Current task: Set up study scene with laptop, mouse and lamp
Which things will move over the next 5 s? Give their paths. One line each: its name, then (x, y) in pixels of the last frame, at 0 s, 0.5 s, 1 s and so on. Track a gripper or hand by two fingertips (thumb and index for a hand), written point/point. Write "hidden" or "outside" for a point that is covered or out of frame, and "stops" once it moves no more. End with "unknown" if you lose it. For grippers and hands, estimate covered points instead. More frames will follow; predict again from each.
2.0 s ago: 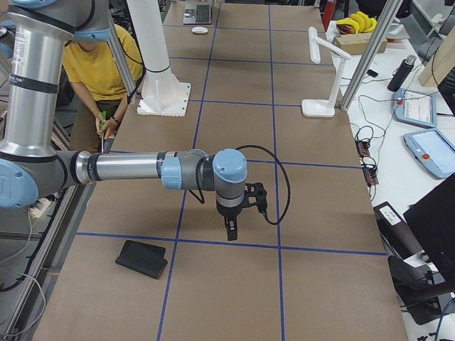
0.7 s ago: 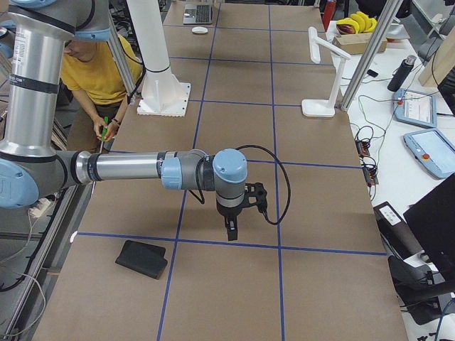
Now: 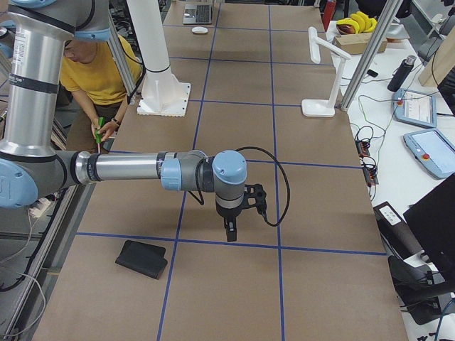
grey open laptop: (198, 12) (198, 12) (198, 12) (198, 12) (198, 12) (198, 11) (208, 10) (219, 8) (233, 9) (248, 13) (257, 21)
green-handled reacher stick: (99, 155) (98, 156) (97, 157) (93, 164) (91, 168) (97, 160) (99, 161) stops

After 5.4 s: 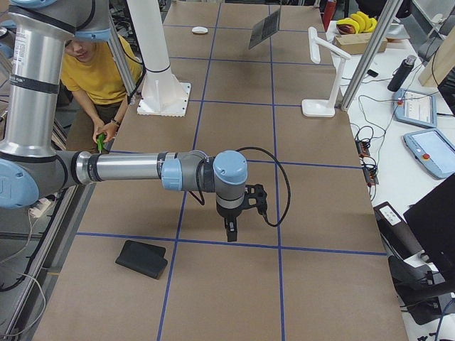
grey open laptop: (265, 28) (263, 48) (261, 67) (263, 71) (265, 76) stops
robot's left gripper: outside (280, 11)/(281, 12) (278, 34)/(279, 34) (281, 46)/(282, 46) (284, 55)/(285, 55) (285, 58)/(286, 58) (284, 58)/(285, 58) (282, 58)/(288, 58) (275, 46)/(292, 46) (268, 25)/(283, 25) (262, 8)/(270, 10)

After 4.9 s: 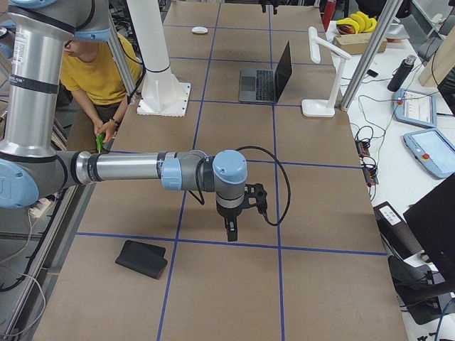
human hand on the right: (99, 132)/(103, 141) (99, 132)/(104, 141) (99, 132)/(104, 141) (99, 132)/(104, 141) (97, 119)/(101, 127) (95, 91)/(93, 96) (92, 64)/(84, 65) (90, 57)/(81, 58) stops
robot's left gripper: (264, 12)/(274, 14) outside/(260, 2) outside outside outside outside outside stops
robot's right gripper: (228, 213)/(231, 237) (226, 215)/(229, 240) (211, 227)/(211, 253) (176, 247)/(168, 274) (157, 270)/(141, 295) (148, 276)/(126, 298) (167, 274)/(140, 289) (195, 257)/(167, 263) (191, 254)/(166, 249) (171, 264)/(147, 257) (160, 272)/(138, 264)

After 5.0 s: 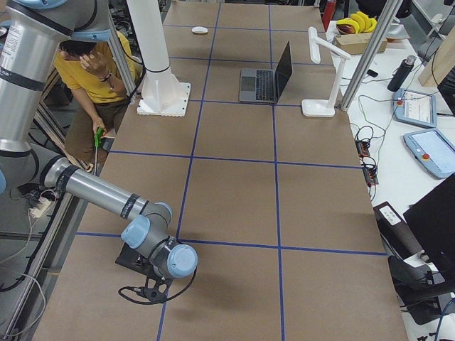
human hand on the right: (90, 55)/(80, 57) (91, 55)/(81, 57) (91, 55)/(81, 57) (91, 55)/(81, 57) (91, 54)/(81, 56) (90, 56)/(81, 57) (87, 70)/(80, 71) (85, 84)/(80, 85) (84, 84)/(79, 85) (84, 83)/(79, 85) (85, 92)/(82, 95)
robot's right gripper: (160, 272)/(138, 264) (164, 273)/(144, 265) (164, 271)/(146, 264) (159, 272)/(143, 266) (156, 273)/(142, 268) (152, 276)/(138, 270) (148, 277)/(134, 271) (146, 277)/(133, 270) (144, 279)/(131, 270) (136, 285)/(125, 275) (145, 283)/(135, 271)

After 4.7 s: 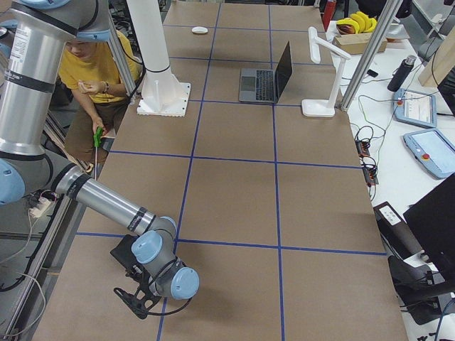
black mouse pad: (133, 258) (133, 258) (133, 258) (133, 258) (133, 258) (133, 258) (132, 258) (132, 258) (132, 256) (141, 252) (167, 241)
human hand on the right: (84, 82)/(78, 85) (86, 100)/(85, 105) (87, 118)/(92, 126) (89, 95)/(89, 100) (91, 63)/(84, 65) (92, 61)/(84, 63) (93, 62)/(85, 65) stops
robot's right gripper: (139, 286)/(128, 274) (147, 281)/(136, 268) (142, 282)/(132, 269) (140, 283)/(131, 270) (144, 280)/(136, 267) (140, 280)/(133, 270) (137, 282)/(130, 272) (139, 279)/(133, 270) (138, 274)/(137, 273) (149, 268)/(149, 268) (178, 246)/(178, 246)

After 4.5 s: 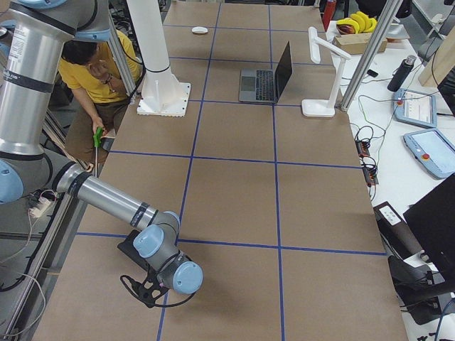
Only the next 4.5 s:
black mouse pad: (139, 252) (166, 242) (194, 228) (241, 189) (276, 151) (265, 124) (263, 123) (262, 124) (263, 120) (264, 116)
green-handled reacher stick: (96, 165) (96, 165) (95, 165) (90, 172) (86, 177) (88, 174) (84, 179) (81, 185) stops
human hand on the right: (95, 62)/(87, 65) (95, 62)/(87, 65) (96, 66)/(88, 70) (99, 107)/(95, 112) (102, 140)/(100, 147) (101, 143)/(100, 152) (102, 142)/(101, 150) (104, 140)/(102, 147) (104, 142)/(103, 149) (105, 143)/(103, 151)
robot's right gripper: (148, 268)/(148, 268) (176, 247)/(176, 247) (224, 216)/(224, 216) (263, 175)/(263, 175) (273, 128)/(273, 128) (261, 103)/(261, 103) (257, 102)/(257, 102) (273, 116)/(273, 116) (274, 110)/(274, 110) (271, 103)/(271, 103)

